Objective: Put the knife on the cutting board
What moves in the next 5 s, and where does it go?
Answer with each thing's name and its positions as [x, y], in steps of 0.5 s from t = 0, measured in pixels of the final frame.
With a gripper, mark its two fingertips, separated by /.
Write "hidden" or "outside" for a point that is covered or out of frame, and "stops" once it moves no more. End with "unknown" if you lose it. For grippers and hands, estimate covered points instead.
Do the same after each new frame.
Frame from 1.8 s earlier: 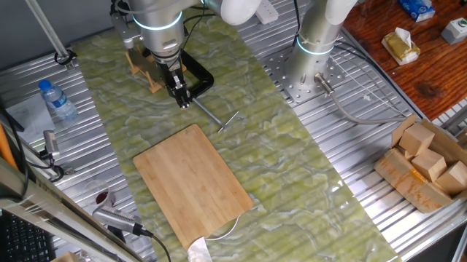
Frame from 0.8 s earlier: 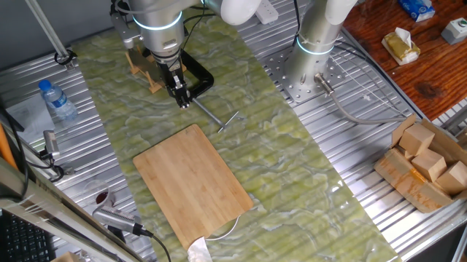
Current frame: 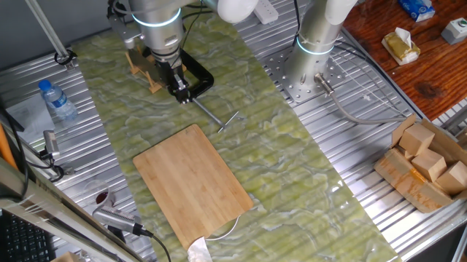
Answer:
gripper: [186, 104]/[173, 88] [183, 98]/[177, 95] [178, 88]/[178, 88] [177, 70]/[177, 70] [173, 65]/[173, 65] [165, 69]/[165, 69] [163, 71]/[163, 71] stops

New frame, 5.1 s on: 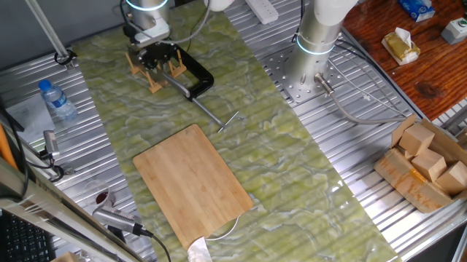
gripper: [164, 68]/[159, 70] [161, 69]/[156, 72] [162, 70]/[157, 73] [163, 71]/[158, 74] [163, 70]/[159, 73] [164, 72]/[159, 75] [163, 74]/[159, 76] stops

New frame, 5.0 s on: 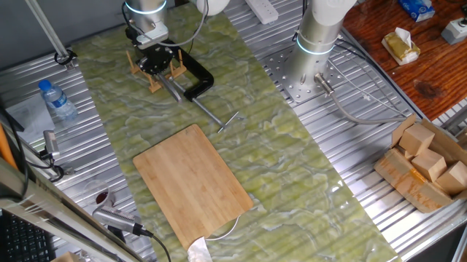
steel cleaver knife: [158, 73] [158, 71] [153, 66] [151, 64] [150, 64] [151, 66] [153, 74] [157, 87] [160, 97] stops
gripper: [163, 77]/[163, 77] [161, 74]/[161, 74] [159, 70]/[159, 70] [158, 64]/[158, 64] [157, 64]/[157, 64] [157, 69]/[157, 69] [157, 80]/[157, 80] [158, 93]/[158, 93] [157, 104]/[157, 104] stops

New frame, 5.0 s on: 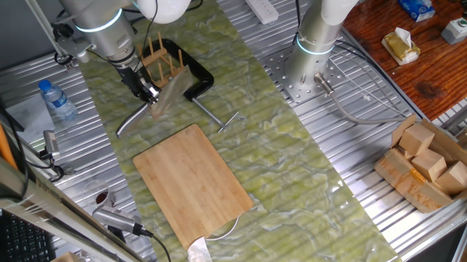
steel cleaver knife: [161, 99] [163, 100] [176, 117] [185, 129] [191, 137] [187, 136] [185, 136] [196, 143] [204, 151] stops
gripper: [158, 106]/[157, 105] [158, 107]/[158, 107] [177, 129]/[177, 129] [183, 140]/[183, 139] [183, 140]/[183, 140] [183, 140]/[183, 140] [185, 142]/[184, 142] [196, 155]/[196, 155] [199, 157]/[199, 157] [198, 157]/[198, 157] [193, 173]/[192, 173]

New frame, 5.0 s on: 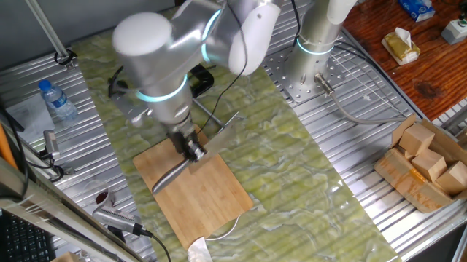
steel cleaver knife: [204, 151] [199, 175] [200, 182] [201, 185] [204, 188] [205, 189] stops
gripper: [196, 164]/[195, 164] [194, 182]/[194, 182] [194, 188]/[193, 188] [194, 189]/[194, 189] [197, 193]/[197, 193] stops

